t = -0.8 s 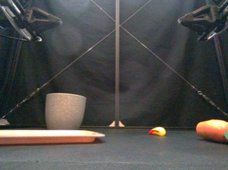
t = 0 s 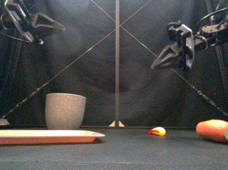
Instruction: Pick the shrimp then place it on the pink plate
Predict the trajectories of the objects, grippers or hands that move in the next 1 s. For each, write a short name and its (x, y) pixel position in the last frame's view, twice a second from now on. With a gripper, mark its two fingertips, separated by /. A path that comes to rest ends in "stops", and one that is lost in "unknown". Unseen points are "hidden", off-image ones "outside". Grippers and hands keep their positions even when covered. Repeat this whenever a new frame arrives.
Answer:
right gripper: (152, 67)/(154, 68) (152, 94)/(160, 105) (152, 120)/(162, 128)

